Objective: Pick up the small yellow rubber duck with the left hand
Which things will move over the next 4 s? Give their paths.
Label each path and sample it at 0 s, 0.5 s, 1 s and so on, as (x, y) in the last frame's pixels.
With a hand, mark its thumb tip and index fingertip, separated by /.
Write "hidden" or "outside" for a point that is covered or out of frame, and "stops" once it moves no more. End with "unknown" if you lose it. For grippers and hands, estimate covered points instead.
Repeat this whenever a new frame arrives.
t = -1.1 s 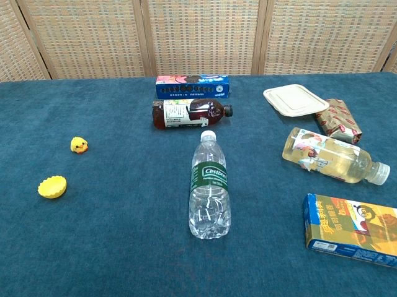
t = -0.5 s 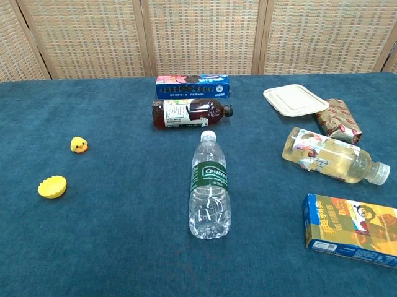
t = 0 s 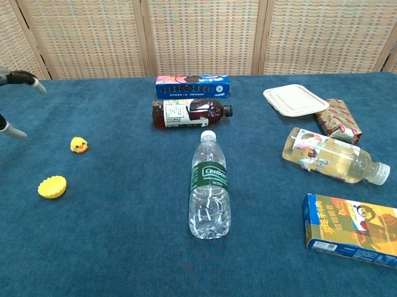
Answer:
small yellow rubber duck: (79, 145) (79, 145) (79, 145) (79, 142) (64, 139) (53, 160) (51, 175) (51, 181) (51, 183)
left robot hand: (26, 136)/(45, 92) (54, 142)/(65, 122) (70, 151)/(78, 136) (76, 149)/(82, 135) (60, 147)/(68, 133) (47, 168)/(59, 152) (44, 183)/(59, 165) (44, 186)/(62, 166) (33, 180)/(65, 126)

